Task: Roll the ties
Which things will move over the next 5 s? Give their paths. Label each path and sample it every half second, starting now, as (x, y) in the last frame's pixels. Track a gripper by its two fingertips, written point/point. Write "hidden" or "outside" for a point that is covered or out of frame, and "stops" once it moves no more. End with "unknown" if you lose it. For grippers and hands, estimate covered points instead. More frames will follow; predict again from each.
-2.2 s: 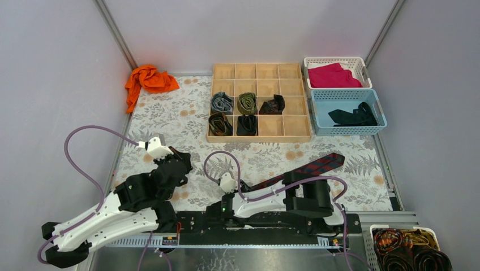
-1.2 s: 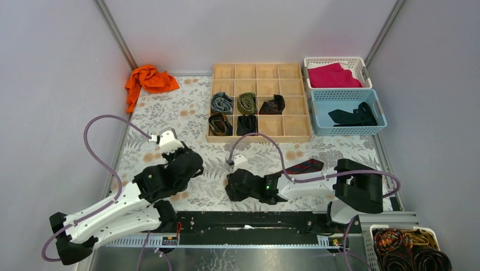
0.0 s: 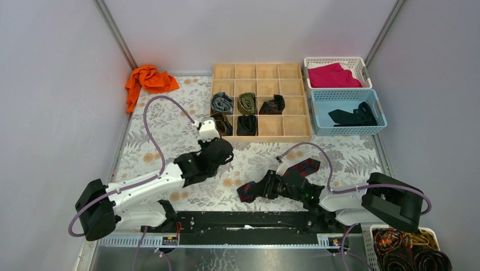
robot's left gripper: (222, 143)/(222, 143) (226, 143)/(226, 143) (231, 147)/(231, 147) (236, 156)/(236, 156) (242, 163)/(242, 163) (249, 173)/(249, 173) (250, 175)/(250, 175) (230, 167)/(230, 167) (193, 150)/(193, 150) (186, 154)/(186, 154) (187, 154)/(187, 154)
robot's right gripper: (248, 189)/(250, 190) (253, 190)/(257, 190) (257, 185)/(265, 184) (260, 185)/(268, 184) (264, 199)/(264, 199) (260, 205)/(260, 205) (247, 197)/(247, 197) (254, 202)/(257, 201) (231, 201)/(246, 191) (241, 192)/(253, 184) (252, 186)/(258, 182)

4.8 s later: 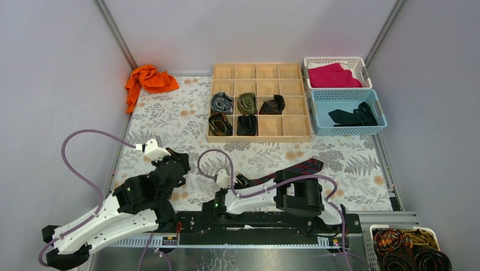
red and navy striped tie: (282, 177) (285, 174) (269, 174) (267, 174) (271, 173) (269, 174) (266, 177) stops
robot's left gripper: (187, 154)/(187, 154) (182, 151)/(182, 151) (171, 149)/(171, 149) (188, 144)/(188, 144) (211, 140)/(211, 140) (220, 138)/(220, 138) (219, 137)/(219, 137) (223, 137)/(223, 137) (229, 139)/(229, 139) (238, 144)/(238, 144) (242, 154)/(242, 154)
robot's right gripper: (247, 189)/(256, 182) (255, 183)/(258, 181) (229, 186)/(233, 184) (236, 185)/(239, 185) (246, 182)/(249, 182) (248, 178)/(250, 179) (247, 182)/(249, 184) (251, 179)/(256, 181) (258, 178)/(266, 179) (261, 178)/(275, 178) (279, 181)/(279, 181)

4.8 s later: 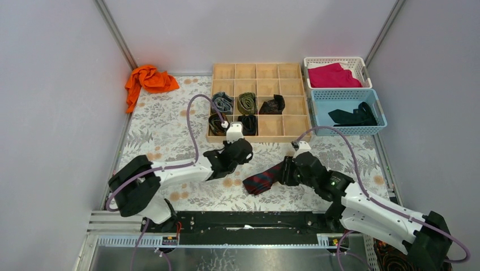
red and navy striped tie: (267, 177) (267, 177) (270, 175) (266, 172) (265, 171) (266, 170) (266, 170) (267, 166) (262, 167) (254, 169) (247, 170)
robot's left gripper: (243, 150)/(243, 150) (243, 159)/(243, 159) (251, 166)/(251, 166) (252, 168)/(252, 168) (223, 154)/(223, 154) (211, 156)/(211, 156) (207, 158)/(207, 158) (206, 158)/(206, 158) (201, 155)/(201, 155) (193, 150)/(193, 150) (197, 147)/(197, 147)
robot's right gripper: (275, 176)/(278, 175) (277, 199)/(277, 199) (261, 190)/(261, 190) (258, 186)/(258, 186) (269, 189)/(275, 187) (245, 192)/(258, 181) (246, 192)/(258, 180) (248, 182)/(260, 172) (252, 176)/(257, 172) (238, 179)/(243, 176) (234, 180)/(238, 178)

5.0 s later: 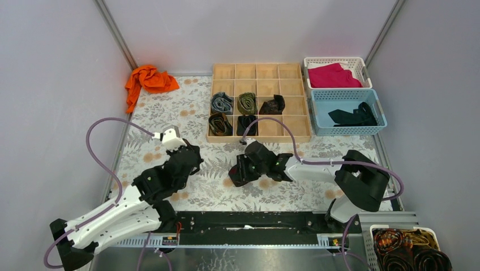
robot's left gripper: (198, 146)/(198, 146) (209, 143)/(209, 143) (219, 139)/(219, 139) (223, 139)/(223, 139) (228, 139)/(228, 139) (234, 146)/(234, 146) (237, 144)/(237, 144) (241, 151)/(241, 151) (245, 154)/(245, 154) (236, 153)/(236, 153) (222, 145)/(222, 145)
robot's right gripper: (234, 180)/(239, 178) (238, 178)/(242, 179) (244, 175)/(247, 177) (250, 173)/(254, 174) (252, 169)/(261, 170) (257, 167)/(268, 167) (269, 182)/(269, 182) (262, 185)/(262, 185) (253, 173)/(253, 173) (261, 173)/(262, 173) (270, 166)/(275, 164)

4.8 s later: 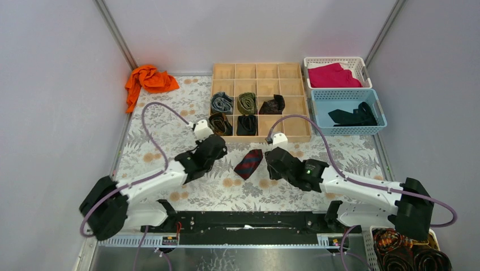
robot's left gripper: (221, 144)/(221, 144) (229, 175)/(229, 175) (231, 185)/(231, 185) (226, 174)/(229, 173) (223, 176)/(225, 176) (234, 181)/(234, 181) (240, 178)/(240, 178) (234, 172)/(234, 172) (223, 167)/(225, 166) (235, 144)/(235, 144) (250, 155)/(250, 155)
robot's right gripper: (268, 168)/(273, 166) (270, 165)/(279, 162) (257, 155)/(268, 152) (255, 157)/(265, 154) (254, 155)/(263, 152) (255, 149)/(260, 147) (258, 154)/(259, 154) (260, 172)/(261, 171) (268, 172)/(269, 172) (262, 193)/(262, 193) (255, 187)/(255, 187)

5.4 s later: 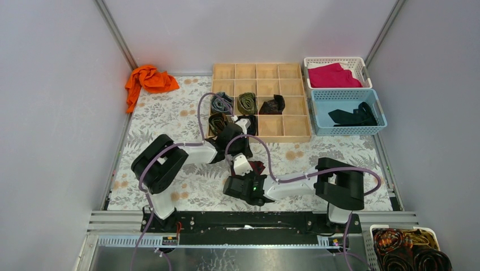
red and navy striped tie: (247, 169) (246, 168) (246, 167) (245, 167) (244, 168) (243, 168) (244, 165) (245, 162) (246, 158) (243, 156) (244, 153)
robot's left gripper: (252, 153)/(252, 153) (247, 151)/(247, 151) (224, 132)/(224, 132) (215, 162)/(215, 162) (223, 170)/(223, 170) (225, 169)/(225, 169) (227, 169)/(227, 169) (228, 169)/(228, 169) (228, 169)/(228, 169) (232, 167)/(232, 167) (236, 164)/(236, 164)
robot's right gripper: (250, 180)/(250, 180) (251, 173)/(251, 173) (253, 168)/(258, 165) (244, 169)/(253, 164) (255, 164)/(265, 160) (251, 165)/(261, 162) (247, 165)/(259, 162) (248, 168)/(260, 165) (253, 158)/(267, 157) (249, 155)/(262, 154) (250, 151)/(259, 152)

